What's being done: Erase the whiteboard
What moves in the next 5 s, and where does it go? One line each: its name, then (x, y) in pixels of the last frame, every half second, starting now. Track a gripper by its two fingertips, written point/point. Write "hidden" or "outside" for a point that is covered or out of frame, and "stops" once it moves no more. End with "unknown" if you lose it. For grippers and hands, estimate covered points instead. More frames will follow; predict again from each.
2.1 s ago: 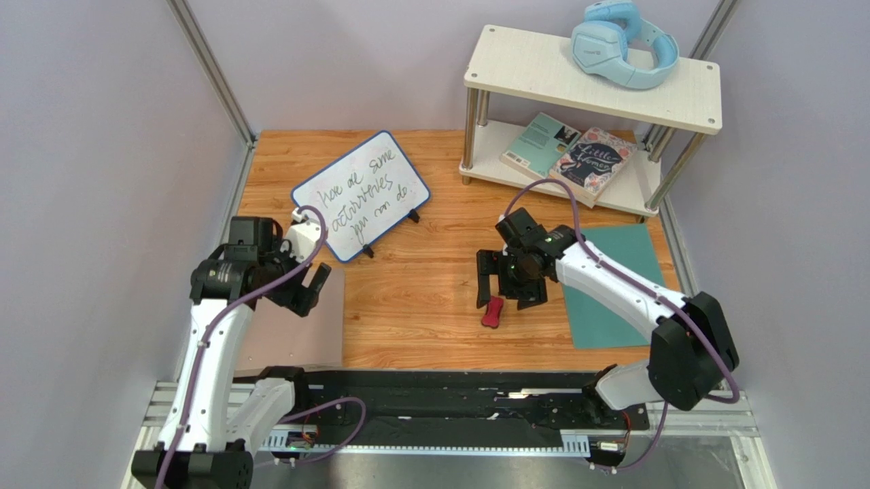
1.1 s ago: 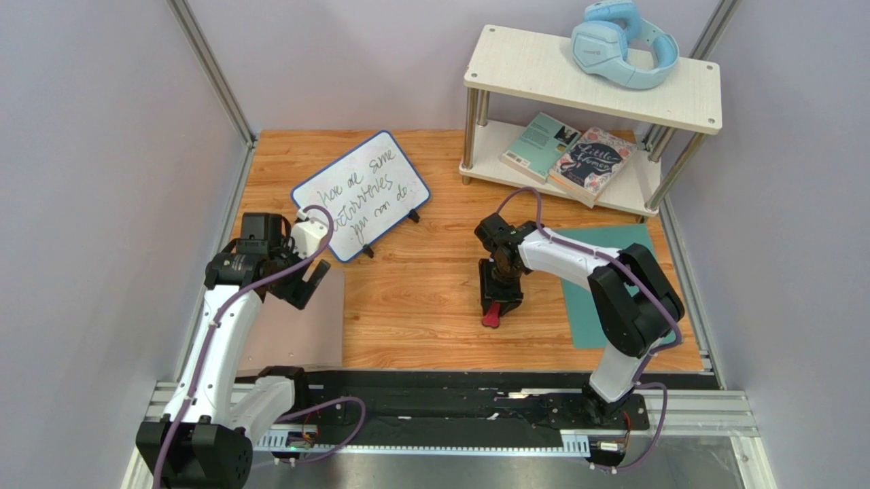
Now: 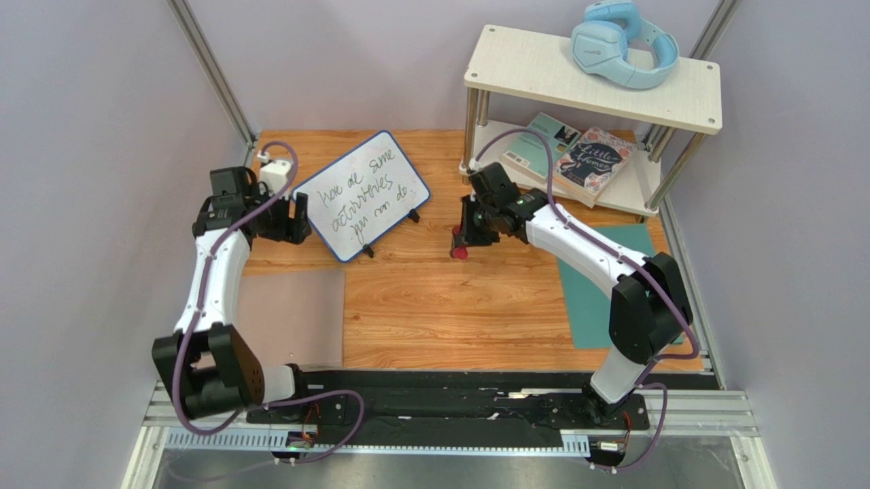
red eraser: (458, 243) (415, 199) (397, 178) (395, 164) (396, 162) (396, 170) (376, 189) (347, 221) (334, 235) (361, 213) (404, 172)
robot's left gripper: (282, 224)/(310, 230) (295, 195)/(313, 196) (305, 193)/(318, 194) (299, 195)/(307, 195) (308, 193)/(308, 193) (308, 195)/(308, 195) (306, 199)/(306, 199) (310, 196)/(310, 196) stops
robot's right gripper: (458, 244)/(460, 245) (415, 199)/(416, 199) (398, 179)/(400, 179) (395, 166)/(396, 166) (397, 165)/(398, 165) (402, 170)/(403, 170) (377, 193)/(378, 193) (344, 233)/(345, 232) (338, 239)/(339, 238) (364, 212)/(365, 212) (411, 174)/(412, 173)

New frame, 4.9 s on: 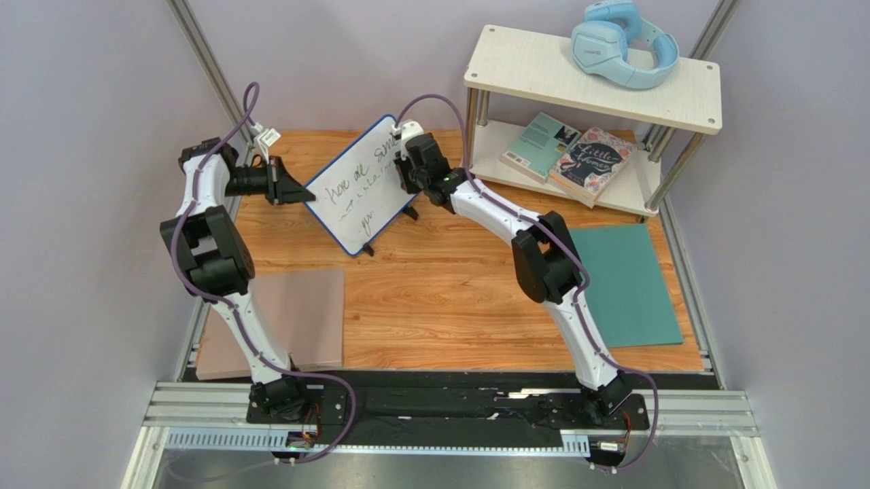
red eraser: (404, 174) (406, 160) (410, 170) (408, 171) (393, 176) (370, 192) (340, 225) (339, 246) (336, 204) (402, 154) (409, 148)
robot's right gripper: (408, 177)/(409, 176) (411, 160)/(412, 159) (412, 173)/(413, 172) (411, 175)/(412, 174) (396, 178)/(397, 177) (374, 189)/(375, 188) (327, 240)/(327, 239) (340, 253)/(341, 252) (334, 204)/(334, 203) (411, 146)/(412, 146) (414, 144)/(415, 143)

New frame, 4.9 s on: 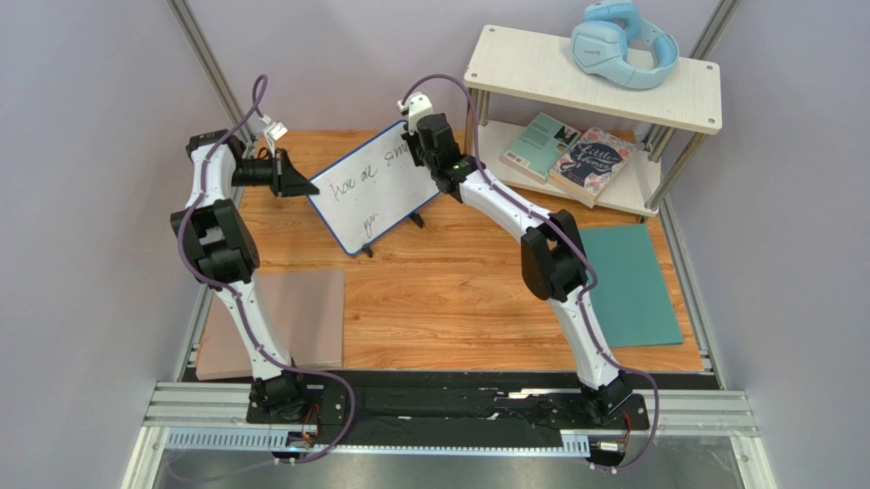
red eraser: (412, 147) (400, 151) (375, 166) (329, 207) (321, 217) (337, 196) (382, 158) (404, 144) (405, 138) (392, 137) (373, 140)
robot's right gripper: (416, 143)/(417, 142) (400, 148)/(401, 147) (374, 167)/(375, 166) (331, 207)/(331, 206) (326, 218)/(327, 217) (342, 197)/(343, 196) (389, 155)/(390, 155) (412, 142)/(413, 142) (405, 135)/(406, 135) (393, 134)/(394, 133) (374, 144)/(375, 144)

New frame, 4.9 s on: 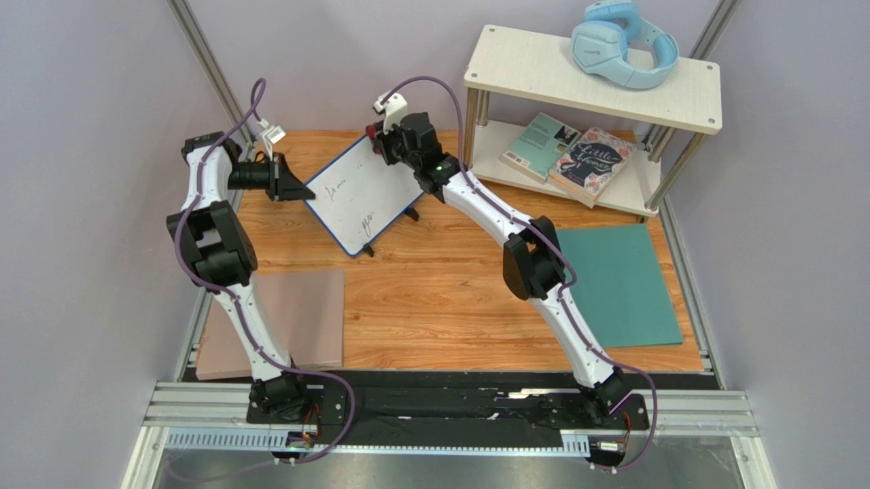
red eraser: (375, 139) (352, 155) (330, 175) (326, 189) (336, 188) (358, 170) (389, 151) (408, 143) (383, 167) (348, 199) (326, 217)
robot's right gripper: (376, 142)/(378, 141) (353, 160)/(354, 159) (332, 180)/(333, 179) (322, 194)/(323, 193) (341, 184)/(342, 183) (363, 166)/(364, 165) (398, 141)/(399, 141) (410, 140)/(412, 140) (383, 171)/(384, 171) (349, 199)/(350, 198) (327, 221)/(328, 220)

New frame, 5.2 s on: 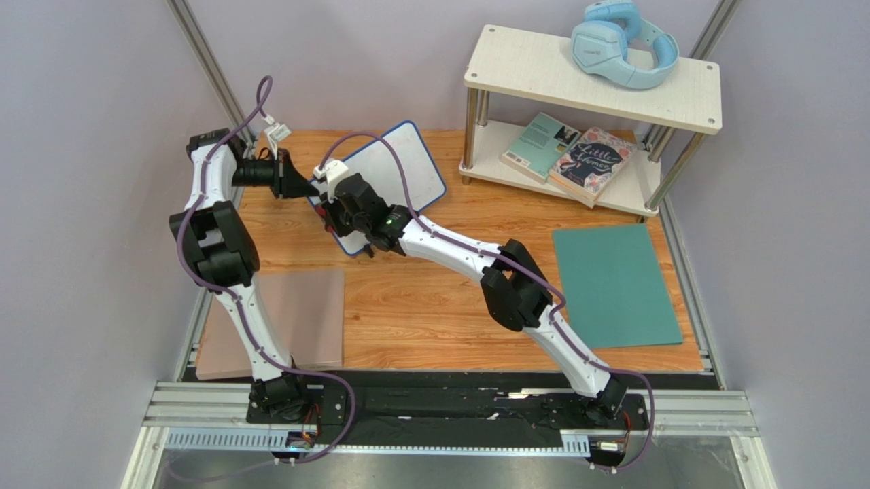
red eraser: (325, 217) (338, 223) hidden hidden hidden (349, 234) (351, 232) (371, 200) (380, 207) (376, 227) (371, 227)
robot's right gripper: (331, 217)/(333, 216) (344, 216)/(345, 215) (389, 198)/(391, 197) (394, 209)/(395, 209) (385, 218)/(386, 217) (355, 236)/(356, 235) (357, 230)/(358, 229) (377, 200)/(378, 199) (383, 207)/(384, 207) (381, 230)/(382, 229) (376, 230)/(377, 229)

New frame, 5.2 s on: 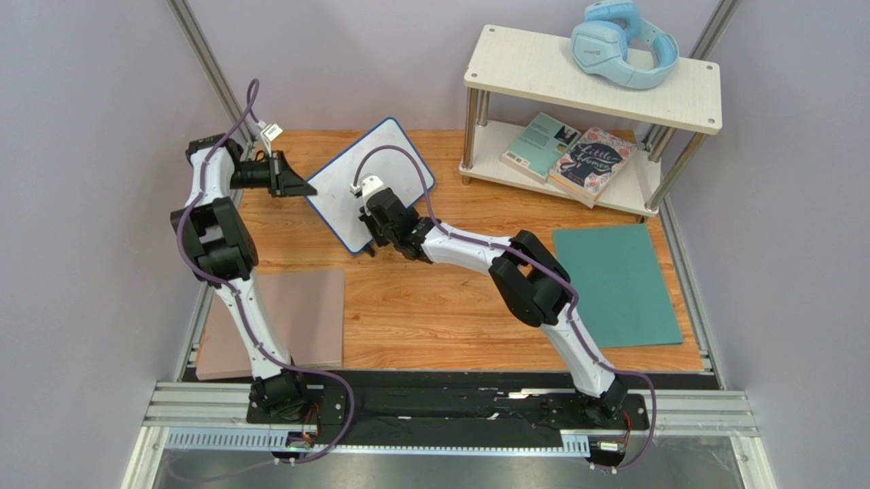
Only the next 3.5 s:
red eraser: (370, 227) (360, 220) (357, 208) (409, 193) (436, 211) hidden (469, 260) hidden
robot's left gripper: (318, 191)/(318, 191) (317, 192)/(317, 192) (317, 193)/(317, 193) (319, 194)/(319, 194) (314, 199)/(314, 199) (313, 201)/(313, 201) (313, 208)/(315, 209) (309, 216)/(319, 216)
robot's right gripper: (374, 228)/(375, 227) (361, 221)/(362, 221) (354, 210)/(355, 210) (412, 186)/(413, 185) (444, 222)/(446, 221) (452, 255)/(466, 250) (447, 266)/(475, 256) (447, 269)/(481, 258)

